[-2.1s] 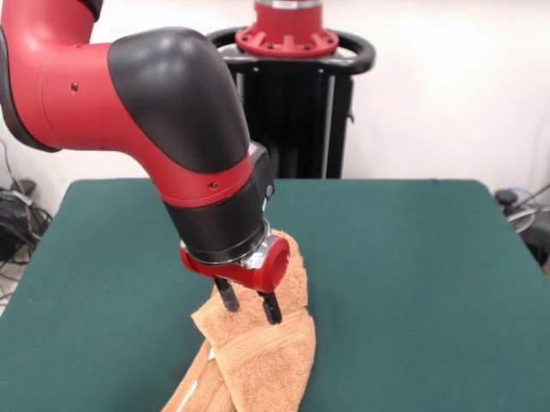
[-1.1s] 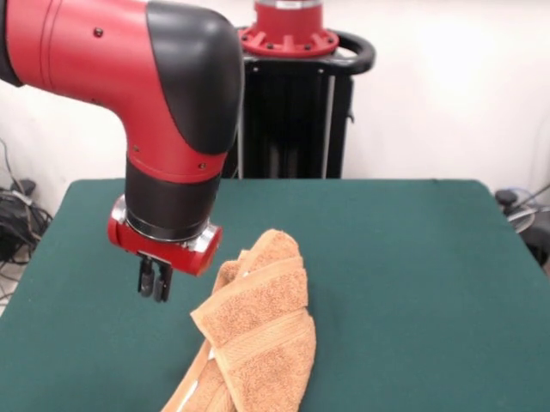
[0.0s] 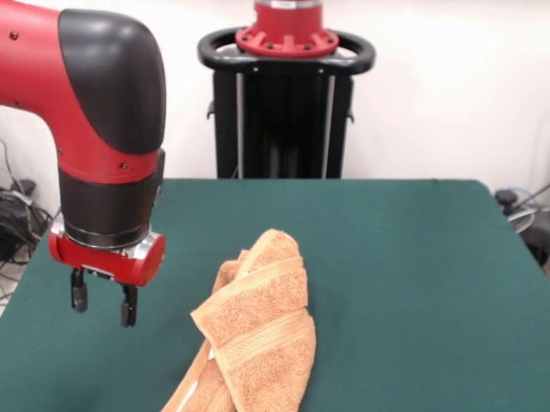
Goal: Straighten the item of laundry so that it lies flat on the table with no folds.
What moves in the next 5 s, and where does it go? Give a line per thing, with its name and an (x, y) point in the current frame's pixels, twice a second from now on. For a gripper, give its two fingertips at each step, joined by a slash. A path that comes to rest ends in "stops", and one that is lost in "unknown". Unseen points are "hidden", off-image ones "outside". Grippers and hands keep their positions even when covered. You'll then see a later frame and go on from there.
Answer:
gripper: (122, 320)/(97, 313) (126, 321)/(92, 313) (133, 335)/(98, 328) (105, 362)/(69, 354) (73, 373)/(37, 364) (63, 354)/(28, 344) (94, 338)/(61, 329) (116, 342)/(84, 335) (101, 346)/(68, 339) (55, 353)/(19, 346) (47, 353)/(9, 349)

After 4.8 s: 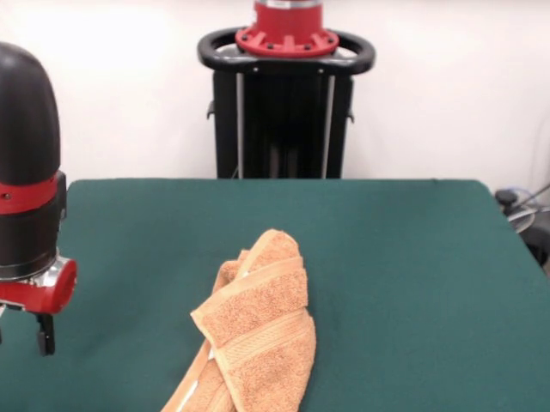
gripper: (42, 352)/(4, 347) (94, 353)/(54, 350) (194, 358)/(155, 359) (219, 363)/(180, 365) (183, 366)/(146, 367) (154, 364)/(119, 364) (146, 360)/(110, 358) (136, 377)/(99, 376) (111, 382)/(71, 379) (94, 351)/(53, 346) (126, 287)/(89, 282)

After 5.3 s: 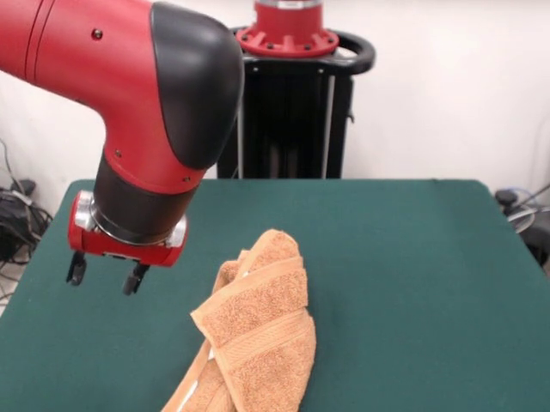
gripper: (125, 287)/(88, 283) (119, 304)/(82, 300) (122, 307)/(86, 303) (128, 305)/(92, 301) (137, 301)/(101, 296) (160, 309)/(123, 305) (184, 316)/(148, 313) (214, 316)/(179, 315) (218, 315)/(184, 314) (220, 324)/(186, 323) (225, 332)/(190, 332)

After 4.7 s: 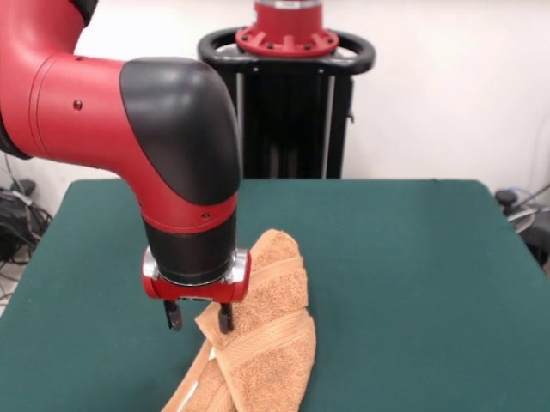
gripper: (223, 328)/(189, 328) (226, 334)/(191, 334) (226, 337)/(189, 336) (224, 345)/(188, 344) (231, 367)/(197, 366) (238, 381)/(204, 381) (235, 386)/(200, 386) (234, 387)/(200, 387) (234, 386)/(199, 386) (226, 381)/(191, 380) (204, 320)/(168, 317)

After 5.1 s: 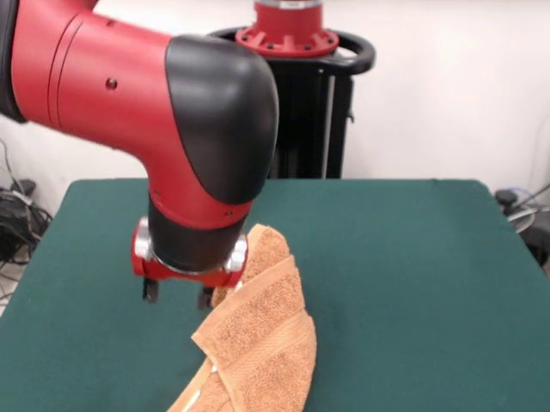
gripper: (200, 306)/(164, 303) (184, 293)/(148, 289) (156, 353)/(116, 348) (144, 397)/(102, 392) (155, 393)/(115, 388) (169, 374)/(132, 370) (164, 372)/(127, 368) (153, 391)/(115, 386) (121, 330)/(81, 323) (63, 252)/(24, 241) (82, 239)/(42, 228)

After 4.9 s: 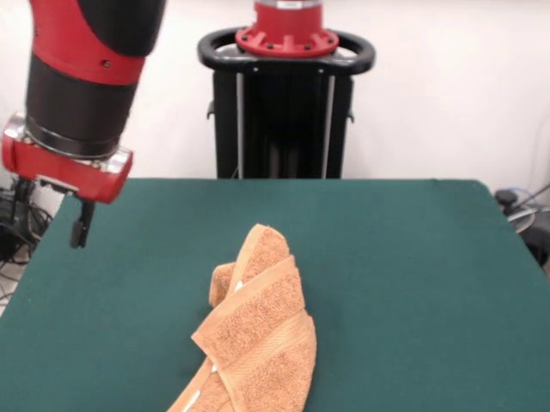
gripper: (72, 242)/(32, 231) (129, 216)/(92, 208) (113, 208)/(77, 198) (111, 219)/(76, 211) (117, 226)/(84, 219) (113, 224)/(79, 217) (101, 237)/(66, 230) (120, 253)/(85, 248) (145, 262)/(111, 258) (162, 276)/(127, 274) (172, 291)/(137, 290)

